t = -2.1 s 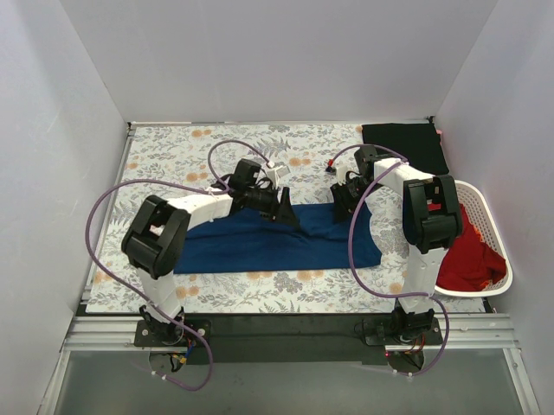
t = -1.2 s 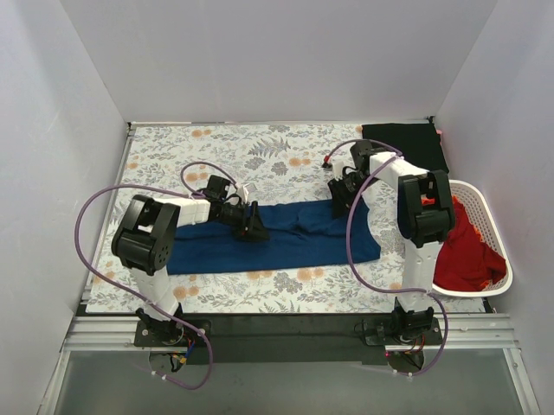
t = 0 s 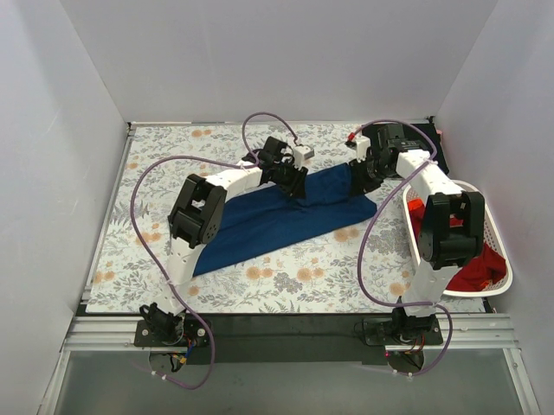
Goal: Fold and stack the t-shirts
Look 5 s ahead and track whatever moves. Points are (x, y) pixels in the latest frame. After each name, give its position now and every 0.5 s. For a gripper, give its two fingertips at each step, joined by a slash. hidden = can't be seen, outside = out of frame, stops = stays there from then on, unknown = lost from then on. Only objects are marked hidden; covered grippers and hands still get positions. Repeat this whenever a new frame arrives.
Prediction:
blue t-shirt with cartoon print: (275, 219) (249, 197) (246, 198) (248, 200) (264, 209) (277, 217) (277, 217) (277, 217) (278, 211) (280, 203) (278, 202)
robot's left gripper: (299, 192)/(303, 196) (260, 161)/(270, 163) (235, 170)/(251, 178) (211, 223)/(228, 232) (236, 245)/(253, 255) (280, 250)/(298, 259) (246, 171)/(258, 172) (254, 176)/(263, 176) (257, 172)/(265, 171) (256, 163)/(273, 162) (241, 114)/(262, 127)
robot's right gripper: (350, 195)/(352, 194) (355, 189)/(357, 188) (354, 193)/(357, 191) (356, 197)/(359, 196) (358, 201)/(361, 200) (355, 200)/(357, 198) (318, 186)/(319, 185) (300, 172)/(300, 172) (298, 173)/(298, 173) (300, 164)/(304, 163) (308, 117)/(326, 94)

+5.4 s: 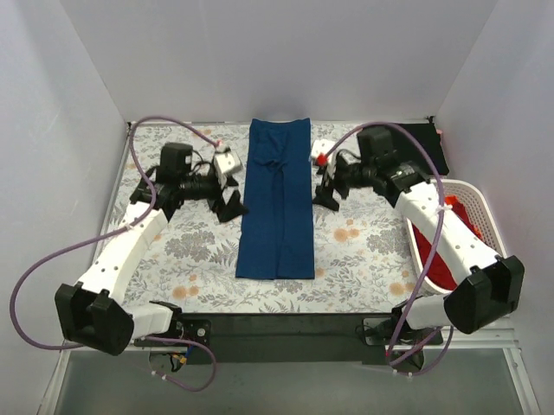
blue t-shirt with cartoon print: (277, 201) (277, 201) (277, 201) (277, 201) (277, 201) (277, 201) (278, 201) (279, 201) (281, 193) (281, 183) (281, 179)
robot's left gripper: (239, 185)/(250, 211) (238, 270)/(239, 288) (242, 263)/(242, 281) (243, 268)/(242, 283) (243, 269)/(243, 283) (245, 268)/(244, 281) (248, 271)/(247, 273) (247, 278)/(247, 280) (251, 239)/(251, 241) (252, 200)/(252, 202) (252, 184)/(252, 186)
robot's right gripper: (309, 200)/(315, 174) (303, 274)/(301, 263) (301, 280)/(299, 271) (297, 272)/(297, 272) (297, 272)/(297, 272) (298, 271)/(298, 271) (299, 271)/(299, 271) (307, 279)/(307, 279) (305, 233)/(305, 233) (303, 196)/(303, 196) (301, 179)/(301, 179)

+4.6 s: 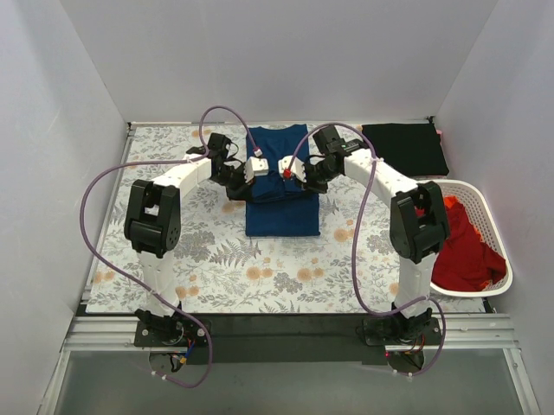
robot's left gripper: (252, 199)/(252, 201) (252, 184)/(252, 186) (249, 177)/(250, 182) (246, 171)/(251, 180) (257, 184)/(260, 185) (262, 182)/(265, 183) (258, 173)/(260, 172) (254, 176)/(258, 174) (274, 208)/(280, 203) (267, 228)/(273, 219) (258, 225)/(263, 216)
robot's right gripper: (303, 194)/(303, 194) (301, 178)/(301, 178) (300, 175)/(300, 173) (307, 165)/(307, 159) (305, 176)/(305, 175) (298, 183)/(298, 183) (300, 173)/(300, 172) (305, 173)/(309, 170) (288, 194)/(294, 191) (289, 220)/(298, 223) (304, 217)/(312, 219)

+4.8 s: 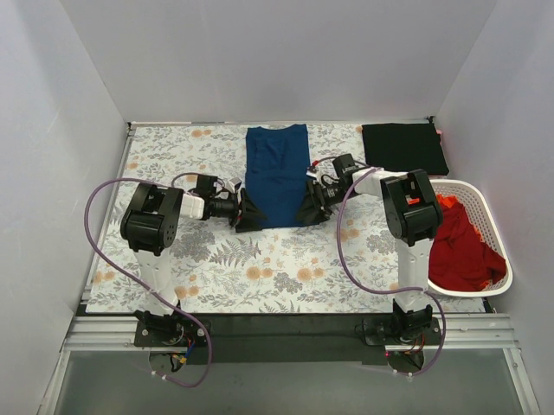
blue t-shirt with cartoon print: (280, 177) (280, 177) (280, 177) (280, 177) (280, 177) (280, 177) (280, 177) (280, 174) (281, 205) (280, 218) (276, 218)
robot's left gripper: (262, 227)/(267, 218) (251, 204)/(256, 204) (246, 214)/(251, 218) (245, 213)/(250, 219) (253, 212)/(257, 222) (253, 223)/(254, 234) (253, 224)/(253, 226) (251, 213)/(252, 214) (250, 226)/(250, 228) (243, 203)/(244, 205) (243, 200)/(244, 201)
robot's right gripper: (295, 219)/(303, 224) (316, 208)/(321, 202) (312, 228)/(312, 217) (314, 228)/(313, 218) (313, 221)/(313, 221) (312, 220)/(312, 220) (312, 220)/(312, 220) (314, 205)/(314, 205) (323, 220)/(323, 220) (313, 196)/(313, 196) (302, 191)/(302, 191)

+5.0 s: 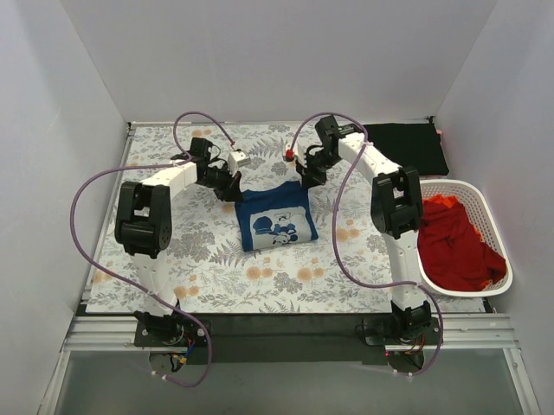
blue t-shirt with cartoon print: (276, 217) (277, 240) (277, 234) (276, 229) (278, 226) (281, 223) (283, 221) (284, 220) (287, 218) stops
robot's left gripper: (243, 199)/(244, 200) (247, 219)/(247, 220) (244, 198)/(244, 199) (245, 202)/(246, 203) (251, 187)/(251, 188) (250, 183)/(257, 189) (248, 178)/(256, 179) (269, 193)/(273, 189) (258, 182)/(264, 178) (276, 217)/(284, 209) (272, 213)/(279, 205)
robot's right gripper: (302, 189)/(302, 189) (310, 223)/(310, 223) (304, 197)/(304, 197) (304, 206)/(304, 206) (314, 193)/(314, 193) (316, 198)/(316, 198) (315, 189)/(322, 178) (306, 200)/(308, 199) (311, 182)/(319, 180) (292, 214)/(301, 216) (300, 206)/(310, 209)

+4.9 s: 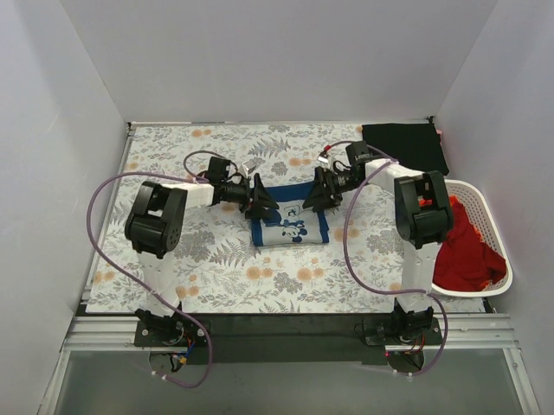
robot's left gripper: (272, 216)/(279, 207) (282, 232)/(290, 224) (276, 239)/(284, 230) (269, 245)/(277, 236) (272, 208)/(279, 202) (270, 190)/(276, 182) (261, 180)/(271, 178) (311, 227)/(313, 238) (323, 233)/(324, 243) (325, 238)/(325, 240) (326, 234)/(326, 236)
robot's right gripper: (302, 207)/(311, 210) (287, 229)/(297, 235) (293, 230)/(302, 237) (302, 235)/(310, 240) (300, 194)/(307, 195) (298, 185)/(305, 189) (317, 174)/(327, 177) (329, 199)/(344, 205) (334, 203)/(348, 211) (331, 213)/(344, 223) (322, 211)/(332, 224)

